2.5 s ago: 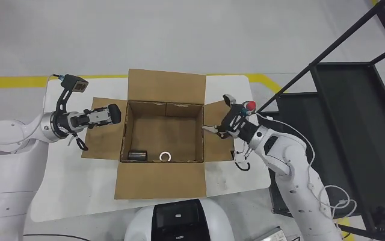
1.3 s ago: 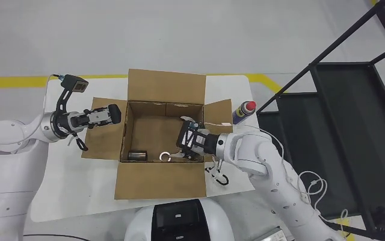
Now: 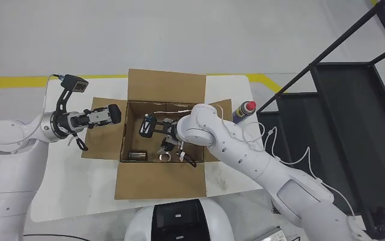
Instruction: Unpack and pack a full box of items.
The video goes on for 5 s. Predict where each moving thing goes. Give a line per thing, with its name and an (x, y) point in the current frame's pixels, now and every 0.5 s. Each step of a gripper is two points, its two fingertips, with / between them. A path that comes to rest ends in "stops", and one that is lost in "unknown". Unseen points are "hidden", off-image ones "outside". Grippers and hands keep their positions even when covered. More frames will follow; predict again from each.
dark metal cylinder: (137, 155) (137, 155) (137, 155) (137, 155) (137, 155) (137, 155) (137, 157) (137, 160) (137, 159) (139, 156) (146, 152)
robot's right gripper: (159, 155)/(169, 122) (159, 155)/(169, 122) (159, 155)/(169, 122) (159, 155)/(169, 122) (149, 158)/(156, 125) (140, 160)/(147, 127) (140, 163)/(145, 130) (140, 167)/(144, 135) (139, 168)/(143, 137) (140, 157)/(141, 146) (139, 150)/(141, 139)

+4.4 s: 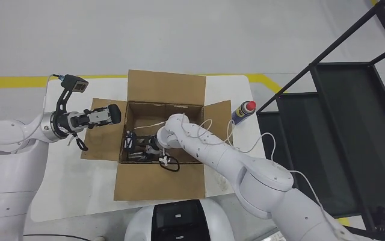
dark metal cylinder: (138, 157) (145, 153) (152, 149) (159, 149) (164, 152) stops
white tape roll: (165, 158) (164, 157) (164, 156) (168, 157) (174, 158) stops
robot's right gripper: (140, 160)/(142, 145) (139, 151)/(140, 141) (144, 145)/(145, 138) (148, 151)/(152, 135) (153, 162)/(166, 132) (154, 163)/(169, 137) (157, 158)/(169, 139) (158, 144)/(163, 136) (154, 149)/(167, 131) (154, 156)/(181, 141) (149, 149)/(177, 141)

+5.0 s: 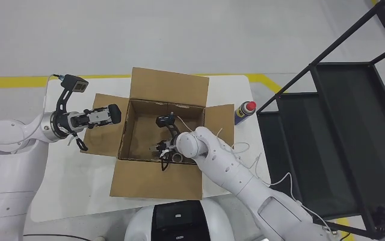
dark metal cylinder: (165, 151) (165, 151) (165, 151) (165, 151) (165, 151) (167, 143) (171, 131) (165, 135) (162, 141) stops
robot's right gripper: (149, 149)/(177, 141) (149, 150)/(178, 139) (151, 146)/(181, 137) (149, 146)/(179, 142) (160, 145)/(172, 144) (159, 131)/(171, 129) (165, 126)/(177, 124) (155, 131)/(170, 127) (147, 138)/(179, 131) (146, 144)/(177, 137) (154, 140)/(167, 138)

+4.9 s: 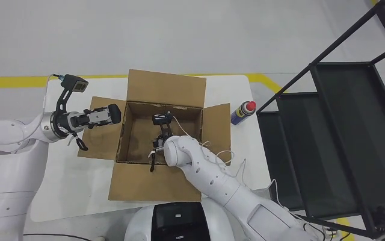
dark metal cylinder: (162, 142) (162, 138) (166, 132) (166, 132) (166, 132) (166, 132) (166, 131) (190, 128) (214, 125) (234, 124) (255, 123)
robot's right gripper: (151, 141)/(170, 138) (151, 137)/(166, 134) (155, 131)/(170, 128) (155, 131)/(170, 128) (155, 131)/(170, 128) (155, 131)/(170, 128) (154, 130)/(170, 127) (199, 121)/(216, 121) (201, 122)/(218, 122) (212, 120)/(227, 123) (249, 115)/(262, 120)

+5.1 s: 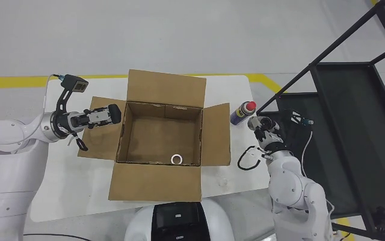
dark metal cylinder: (259, 123) (258, 129) (257, 143) (249, 143) (246, 143) (245, 143) (246, 143) hidden hidden hidden hidden
robot's right gripper: (253, 118)/(266, 124) (253, 121)/(266, 127) (248, 138)/(261, 143) (242, 136)/(254, 141) (238, 136)/(250, 141) (235, 135)/(258, 145) (248, 123)/(276, 137) (210, 109)/(248, 109) (203, 109)/(242, 107) stops

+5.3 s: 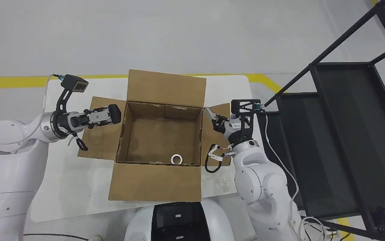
white tape roll: (176, 160) (176, 160) (176, 160) (176, 160) (176, 160) (176, 160) (176, 160) (176, 160) (176, 157) (176, 152) (175, 146)
robot's right gripper: (203, 109)/(242, 107) (156, 129)/(187, 102) (155, 146)/(173, 113) (156, 146)/(174, 114) (166, 156)/(176, 125) (167, 158)/(176, 127) (168, 158)/(176, 128) (175, 159)/(185, 129) (177, 160)/(183, 138) (179, 147)/(179, 146) (174, 141)/(175, 141)

